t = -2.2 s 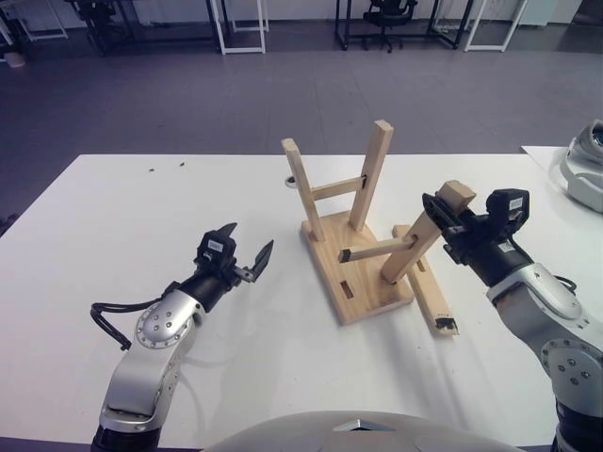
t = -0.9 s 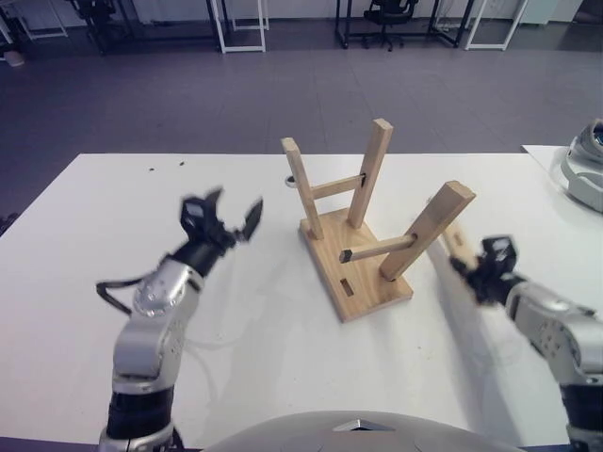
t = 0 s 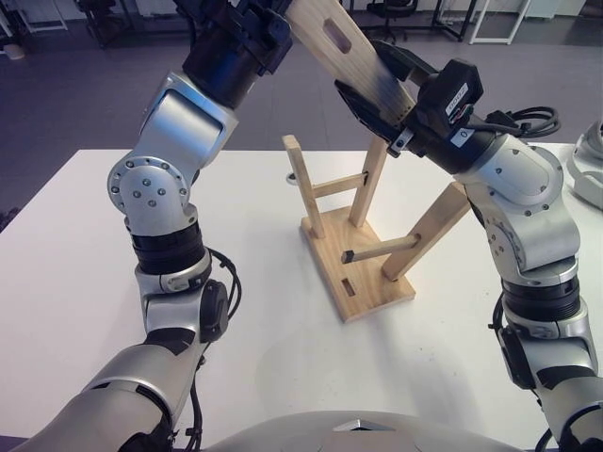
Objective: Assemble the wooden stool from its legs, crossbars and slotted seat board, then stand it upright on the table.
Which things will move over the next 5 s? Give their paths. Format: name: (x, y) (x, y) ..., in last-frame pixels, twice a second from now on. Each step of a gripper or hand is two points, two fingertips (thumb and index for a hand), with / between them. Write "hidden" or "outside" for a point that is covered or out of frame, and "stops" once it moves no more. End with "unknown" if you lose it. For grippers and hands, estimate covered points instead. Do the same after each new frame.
wooden stool frame: (363, 231) (363, 231) (346, 231) (327, 229) (312, 228) (318, 228) (326, 229) (330, 231) (325, 232) (313, 247) (307, 258)
slotted wooden stool leg: (335, 38) (217, 61) (243, 217) (241, 239) (239, 230) (259, 233) (273, 238) (280, 243) (275, 245) (253, 248) (239, 250)
left gripper: (259, 0)/(306, 0) (146, 0)/(188, 0) (194, 177)/(229, 173) (201, 203)/(234, 200) (210, 194)/(240, 190) (250, 211)/(279, 209) (253, 156)/(287, 164) (246, 95)/(279, 110) (202, 149)/(225, 154) (197, 250)/(214, 263) (226, 303)/(239, 323)
right gripper: (335, 82)/(371, 40) (440, 17)/(495, 0) (388, 232)/(411, 209) (367, 274)/(381, 250) (354, 270)/(367, 248) (369, 252)/(385, 226) (420, 157)/(442, 137) (429, 94)/(453, 87) (366, 193)/(385, 181) (410, 183)/(431, 170) (397, 201)/(415, 186)
hand on the left: outside outside outside outside outside outside outside (110, 95)/(104, 108) (241, 115)/(237, 125) (481, 109)/(483, 120) outside
hand on the right: outside outside outside outside outside outside (53, 44)/(62, 54) outside (331, 66)/(336, 74) outside outside

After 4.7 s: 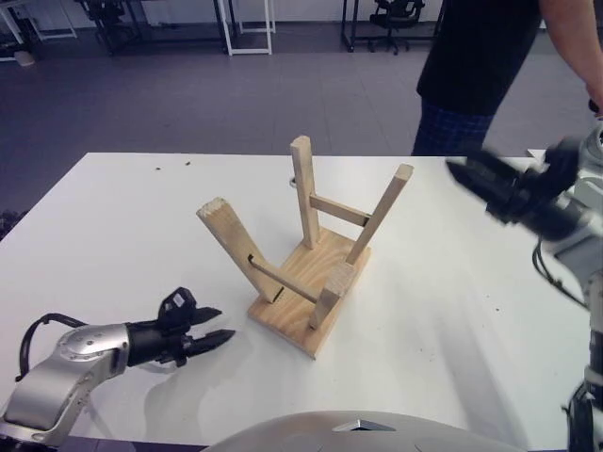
wooden stool frame: (306, 256) (307, 260) (334, 256) (336, 247) (331, 242) (330, 254) (333, 256) (337, 273) (340, 279) (342, 265) (343, 256)
slotted wooden stool leg: (242, 250) (237, 249) (276, 275) (281, 243) (275, 208) (274, 219) (277, 221) (270, 283) (268, 326) (276, 318) (281, 313)
left gripper: (221, 312)/(236, 331) (229, 297)/(242, 318) (213, 268)/(230, 282) (218, 264)/(236, 278) (231, 269)/(247, 288) (244, 281)/(255, 310) (260, 282)/(269, 307) (234, 275)/(241, 280) (204, 258)/(214, 252) (181, 228)/(204, 227) (161, 203)/(194, 204)
right gripper: (446, 160)/(468, 149) (364, 228)/(380, 211) (395, 267)/(415, 247) (409, 291)/(423, 268) (410, 309)/(417, 282) (400, 308)/(409, 275) (388, 306)/(400, 278) (420, 281)/(428, 273) (449, 247)/(458, 254) (458, 207)/(477, 215) (451, 185)/(479, 188)
hand on the left: (595, 105)/(601, 117) outside (569, 88)/(577, 101) (536, 92)/(529, 103) (506, 97)/(485, 105) (522, 99)/(509, 107) (586, 89)/(574, 98) (560, 94)/(550, 103) (544, 95)/(536, 104) (580, 84)/(572, 91) (536, 87)/(529, 94)

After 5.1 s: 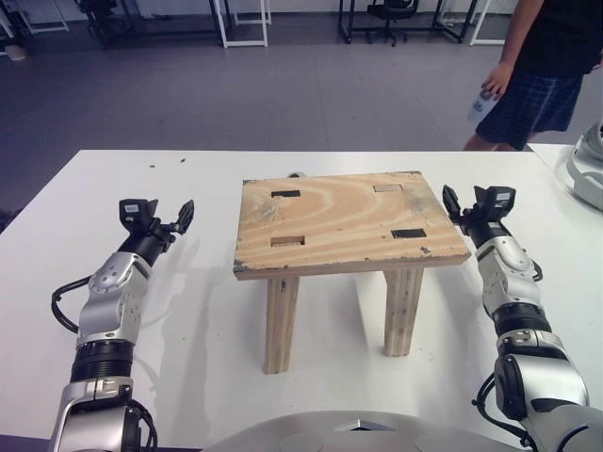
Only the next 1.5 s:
left gripper: (158, 200)/(192, 200) (162, 190)/(198, 192) (163, 188)/(199, 190) (162, 186)/(199, 187)
hand on the left: (504, 91)/(496, 100) (491, 82)/(481, 91) (493, 71)/(482, 80) (509, 68)/(498, 78)

